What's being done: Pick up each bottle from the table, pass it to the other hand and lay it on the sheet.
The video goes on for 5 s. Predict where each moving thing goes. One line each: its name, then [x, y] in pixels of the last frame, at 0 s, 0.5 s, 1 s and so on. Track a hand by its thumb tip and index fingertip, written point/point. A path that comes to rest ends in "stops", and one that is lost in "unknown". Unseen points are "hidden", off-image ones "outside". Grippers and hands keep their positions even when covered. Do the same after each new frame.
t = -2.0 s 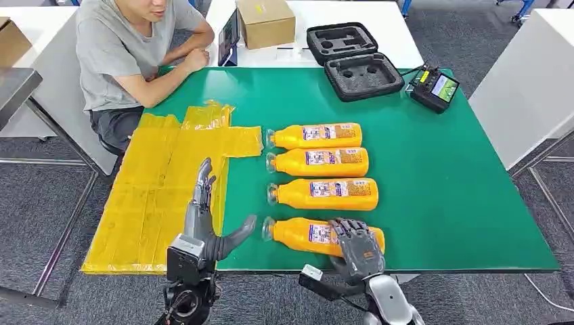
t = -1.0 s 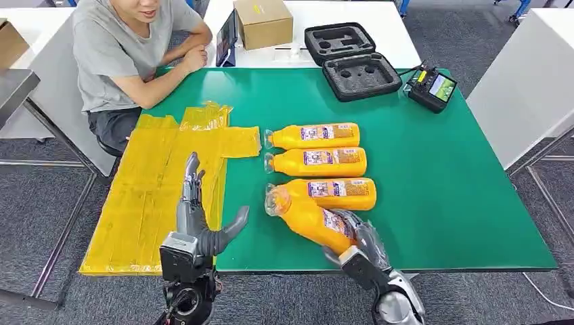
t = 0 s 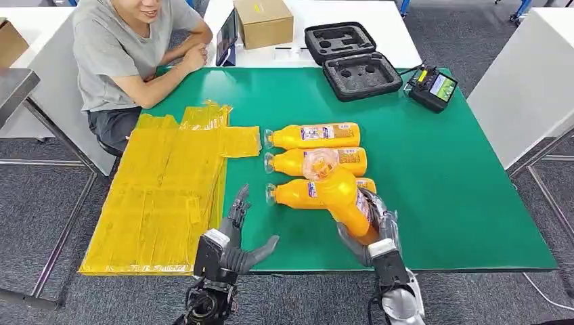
orange detergent bottle: [346, 200] [312, 194] [288, 193] [283, 196] [280, 194] [276, 195] [274, 198] [274, 200] [274, 199] [271, 197] [238, 179]
left robot hand: [276, 237]/[247, 186] [284, 226]/[252, 183] [291, 222]/[257, 185] [297, 225]/[259, 190] [298, 224]/[259, 190] [297, 218]/[254, 188] [297, 212]/[253, 187] [298, 209]/[253, 187] [297, 207]/[252, 186] [293, 203]/[246, 184] [259, 192]/[225, 158]
right robot hand: [340, 225]/[360, 188] [314, 222]/[328, 181] [297, 225]/[306, 180] [295, 232]/[300, 184] [294, 233]/[298, 184] [289, 234]/[293, 184] [281, 237]/[291, 189] [278, 239]/[293, 193] [275, 242]/[294, 191] [266, 248]/[290, 182] [266, 250]/[289, 187]

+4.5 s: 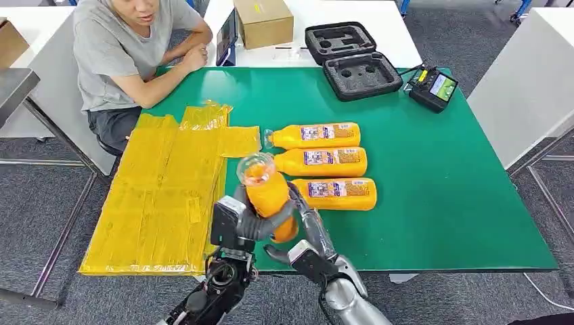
orange detergent bottle: [271, 197] [238, 179] [206, 161] [174, 156] [162, 165] [161, 175] [163, 181] [164, 187] [166, 183] [170, 178] [176, 180]
left robot hand: [293, 203]/[246, 184] [259, 192]/[225, 158] [225, 181]/[205, 132] [199, 177]/[197, 128] [187, 181]/[189, 140] [186, 190]/[188, 152] [187, 195]/[188, 159] [188, 200]/[188, 166] [192, 199]/[196, 162] [199, 198]/[205, 157] [212, 202]/[217, 159]
right robot hand: [266, 248]/[290, 182] [266, 250]/[289, 187] [266, 252]/[289, 191] [268, 254]/[291, 194] [272, 257]/[296, 198] [275, 258]/[300, 200] [277, 258]/[301, 200] [279, 258]/[303, 201] [279, 258]/[304, 202] [281, 258]/[305, 203] [284, 258]/[308, 204]

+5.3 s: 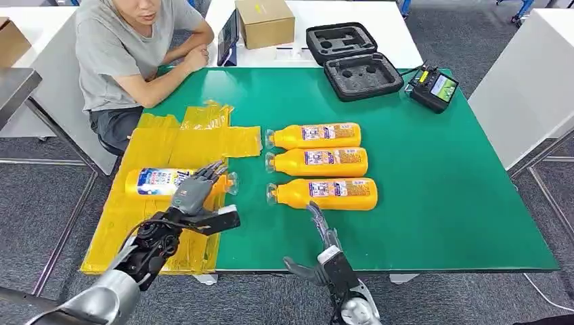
orange detergent bottle: [324, 194] [324, 194] [324, 194] [323, 200] [323, 209] [323, 211] [322, 210] stops
left robot hand: [224, 209]/[226, 164] [255, 213]/[255, 157] [257, 219]/[258, 159] [258, 227]/[244, 163] [259, 237]/[227, 166] [266, 241]/[227, 170] [277, 241]/[240, 174] [285, 238]/[252, 171] [293, 235]/[262, 167] [295, 231]/[263, 163] [292, 227]/[259, 162]
right robot hand: [285, 259]/[309, 205] [288, 260]/[313, 207] [288, 260]/[314, 207] [302, 253]/[336, 199] [320, 244]/[363, 190] [329, 244]/[363, 192] [331, 250]/[345, 202] [336, 247]/[342, 200] [342, 242]/[344, 195] [343, 234]/[341, 186] [340, 226]/[336, 182]
human hand on the left: [200, 46]/[207, 52] [200, 46]/[207, 52] [213, 52]/[221, 57] [234, 82]/[241, 91] [257, 119]/[263, 131] [242, 103]/[248, 114] [200, 51]/[209, 58] [192, 41]/[201, 48] stops

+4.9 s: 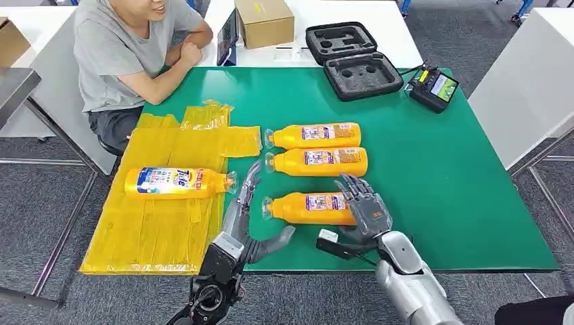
orange detergent bottle: [321, 208] [321, 200] [321, 194] [326, 184] [304, 195] [301, 190] [294, 189] [286, 188] [278, 188] [272, 191] [272, 191]
left robot hand: [292, 227]/[259, 162] [292, 229]/[258, 162] [291, 229]/[257, 162] [264, 208]/[213, 154] [266, 203]/[223, 164] [275, 211]/[235, 171] [283, 215]/[242, 174] [290, 219]/[250, 178] [296, 221]/[255, 181] [295, 215]/[252, 185] [297, 210]/[250, 187]
right robot hand: [340, 228]/[336, 181] [340, 220]/[334, 183] [342, 215]/[337, 180] [334, 218]/[344, 181] [308, 231]/[322, 190] [300, 224]/[319, 187] [294, 223]/[312, 186] [287, 223]/[305, 186] [280, 222]/[298, 186] [274, 226]/[292, 189] [273, 230]/[293, 193]

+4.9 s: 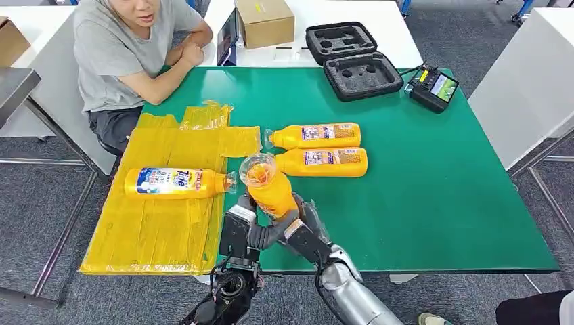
orange detergent bottle: [178, 182] [178, 182] [178, 182] [178, 182] [177, 174] [179, 158] [183, 139] [191, 114] stops
orange detergent bottle: [272, 191] [273, 189] [272, 187] [247, 187] [196, 193] [131, 193] [93, 189] [104, 198] [122, 211] [138, 224] [155, 218]
left robot hand: [297, 212]/[250, 187] [296, 205]/[248, 186] [294, 201]/[246, 182] [262, 204]/[242, 168] [206, 212]/[213, 170] [142, 215]/[156, 174] [106, 212]/[130, 169] [121, 222]/[142, 179] [137, 234]/[156, 192] [152, 247]/[170, 205] [168, 239]/[186, 201]
right robot hand: [274, 230]/[292, 192] [272, 231]/[294, 195] [270, 233]/[295, 190] [267, 241]/[289, 189] [268, 244]/[288, 190] [270, 243]/[290, 190] [268, 240]/[288, 187] stops
human hand on the left: [194, 43]/[203, 50] [194, 44]/[203, 51] [194, 44]/[203, 51] [193, 44]/[202, 51] [192, 44]/[201, 51] [191, 35]/[201, 41] [188, 104]/[187, 119] [194, 103]/[189, 113] [179, 79]/[180, 85] [159, 55]/[166, 59] [159, 55]/[167, 58]

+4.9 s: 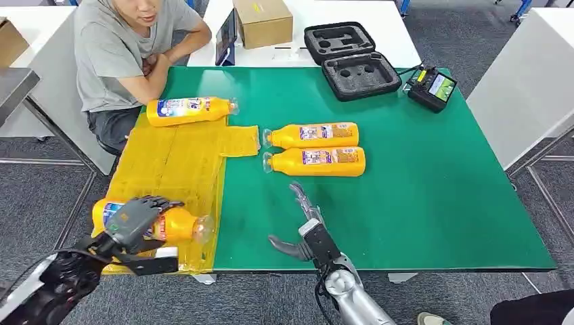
orange detergent bottle: [151, 221] [171, 208] [192, 195] [194, 191] [192, 189] [192, 188] [194, 182] stops
orange detergent bottle: [318, 162] [318, 162] [318, 162] [318, 162] [318, 162] [318, 162] [318, 162] [318, 162] [318, 162] [323, 187] [329, 221]
left robot hand: [164, 242]/[183, 204] [185, 226]/[200, 192] [207, 210]/[218, 179] [213, 205]/[223, 172] [215, 204]/[224, 168] [215, 203]/[224, 166] [215, 202]/[224, 163] [213, 209]/[222, 166] [211, 216]/[220, 169] [217, 231]/[216, 176] [234, 245]/[216, 182]
right robot hand: [270, 236]/[291, 185] [272, 239]/[293, 187] [273, 241]/[296, 190] [273, 242]/[296, 191] [273, 242]/[295, 191] [273, 242]/[295, 191] [274, 242]/[297, 191] [276, 242]/[300, 192] [277, 242]/[302, 193] [295, 233]/[318, 184] [318, 220]/[338, 171]
human hand on the left: [159, 55]/[167, 58] [160, 55]/[168, 59] [161, 56]/[168, 59] [161, 56]/[169, 59] [161, 56]/[169, 59] [162, 56]/[169, 59] [168, 59]/[175, 62] [196, 77]/[204, 77] [225, 94]/[233, 91] [260, 149]/[264, 155] [292, 195]/[289, 215]

